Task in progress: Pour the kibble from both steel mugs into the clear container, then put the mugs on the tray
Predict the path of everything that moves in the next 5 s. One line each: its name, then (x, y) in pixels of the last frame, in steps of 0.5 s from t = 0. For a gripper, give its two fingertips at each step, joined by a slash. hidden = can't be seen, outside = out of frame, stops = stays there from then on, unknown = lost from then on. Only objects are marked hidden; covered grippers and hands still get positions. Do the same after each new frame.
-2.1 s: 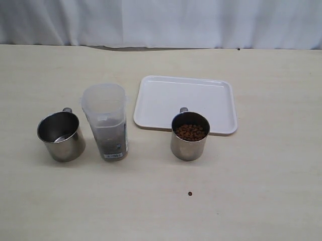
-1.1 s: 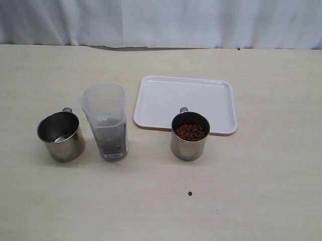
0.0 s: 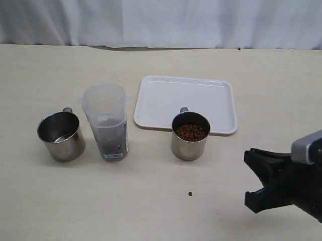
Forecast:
robot's right gripper: (250, 155)/(252, 154) (219, 159)/(221, 158) (216, 158)/(217, 156) (207, 160)/(226, 139) (202, 154)/(221, 135) (207, 143)/(228, 127) (189, 154)/(203, 132) (183, 153)/(195, 130) (182, 148)/(193, 125) (180, 147)/(191, 125) (178, 144)/(188, 122)

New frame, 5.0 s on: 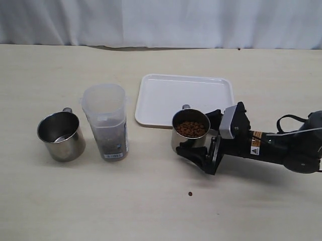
steel mug: (190, 133) (190, 133) (189, 132) (189, 132) (189, 131) (189, 130) (194, 118) (196, 92) (175, 52) (161, 50) (163, 52)
robot's right gripper: (178, 144)/(188, 122) (169, 143)/(180, 120) (170, 140)/(180, 120) (170, 139)/(183, 117) (170, 137)/(184, 117) (171, 136)/(183, 118) (170, 140)/(180, 121) (182, 96)/(197, 81) (156, 64)/(175, 43) (141, 66)/(160, 44) (142, 65)/(161, 43)

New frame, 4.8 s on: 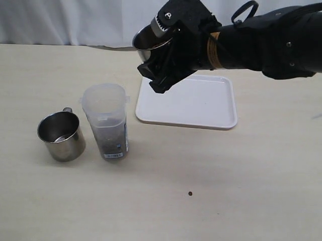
steel mug: (161, 52) (166, 51) (166, 60) (156, 63) (151, 51) (147, 62) (146, 62) (141, 58) (135, 55) (133, 56) (129, 62)
robot's right gripper: (142, 65)/(161, 43) (153, 63)/(169, 36) (155, 77)/(167, 47) (143, 82)/(151, 50) (138, 70)/(147, 37) (138, 82)/(145, 49) (140, 82)/(145, 49) (136, 85)/(139, 52) (131, 73)/(132, 38) (134, 70)/(132, 35) (133, 73)/(127, 38)

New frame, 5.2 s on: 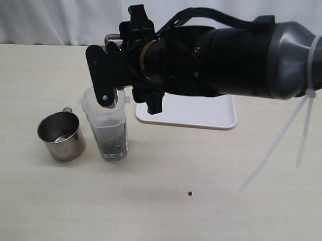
steel mug: (128, 65) (124, 63) (122, 60) (121, 55) (119, 52) (118, 49) (117, 46) (116, 43) (115, 39) (114, 38) (113, 39)
robot's right gripper: (133, 76)/(126, 43) (133, 74)/(124, 40) (130, 70)/(118, 37) (129, 64)/(115, 31) (128, 60)/(112, 28) (128, 57)/(110, 25) (127, 52)/(108, 21) (127, 48)/(105, 18) (126, 42)/(102, 13) (123, 43)/(98, 14) (123, 42)/(97, 15)

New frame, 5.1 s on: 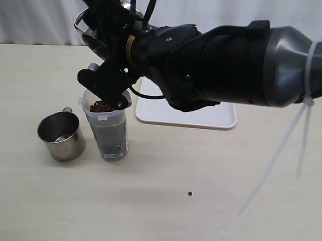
steel mug: (112, 39) (112, 37) (113, 36) (112, 36) (110, 36) (111, 36) (116, 35) (151, 38) (203, 57) (254, 78) (244, 73)
robot's right gripper: (124, 42)/(97, 15) (125, 40)/(96, 17) (126, 38)/(95, 19) (126, 39)/(94, 19) (121, 40)/(87, 23) (122, 37)/(87, 25) (121, 41)/(91, 19) (140, 48)/(147, 12) (230, 61)/(260, 51) (238, 80)/(266, 76) (235, 83)/(262, 76)

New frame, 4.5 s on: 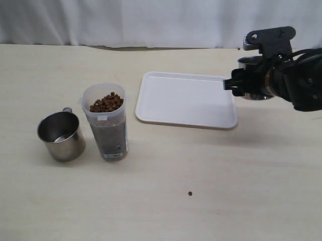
steel mug: (255, 78) (245, 73) (235, 69) (227, 73) (220, 76) (215, 80) stops
robot's right gripper: (237, 81)/(266, 76) (236, 81)/(263, 75) (217, 68)/(242, 61) (211, 77)/(233, 71) (204, 77)/(225, 71) (200, 80)/(220, 75) (199, 81)/(222, 77) (206, 87)/(230, 82) (265, 90)/(268, 89) (308, 115)/(311, 115) outside

